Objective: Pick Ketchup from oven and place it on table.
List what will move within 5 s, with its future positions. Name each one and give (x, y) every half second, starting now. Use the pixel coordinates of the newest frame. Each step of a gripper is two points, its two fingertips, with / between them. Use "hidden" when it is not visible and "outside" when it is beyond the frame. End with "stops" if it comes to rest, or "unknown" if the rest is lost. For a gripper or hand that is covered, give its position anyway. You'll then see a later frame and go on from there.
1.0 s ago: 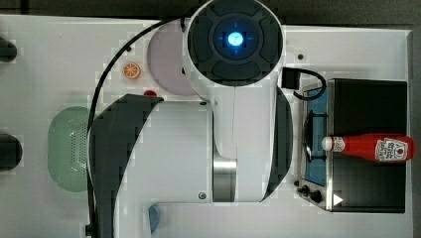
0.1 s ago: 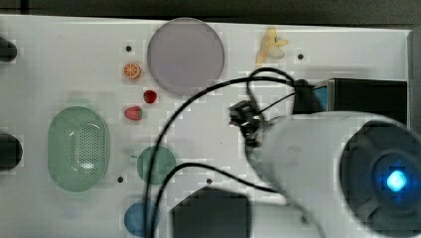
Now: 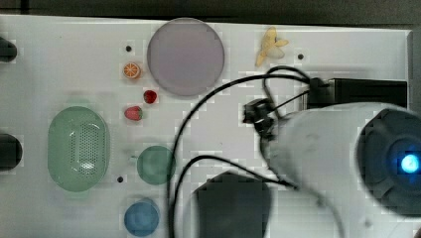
red ketchup bottle: hidden hidden (372, 147) (372, 146) (371, 145) (367, 145) (354, 151) hidden hidden hidden (222, 128)
gripper: (275, 163)/(254, 120) (343, 162)/(336, 120) (391, 177)/(395, 141) (407, 169)/(413, 133) (382, 160)/(384, 127) (378, 162)/(379, 137) (377, 144)/(373, 112) (251, 100)/(234, 78) (230, 129)/(216, 113) (236, 136)/(224, 119) (227, 132)/(211, 111)

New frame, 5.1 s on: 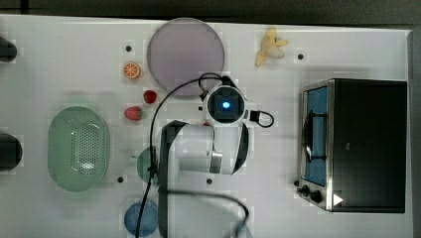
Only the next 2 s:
gripper: (227, 123)/(209, 100) (248, 67)/(215, 22) (260, 132)/(233, 94) (247, 126)/(220, 89) (248, 122)/(220, 82)

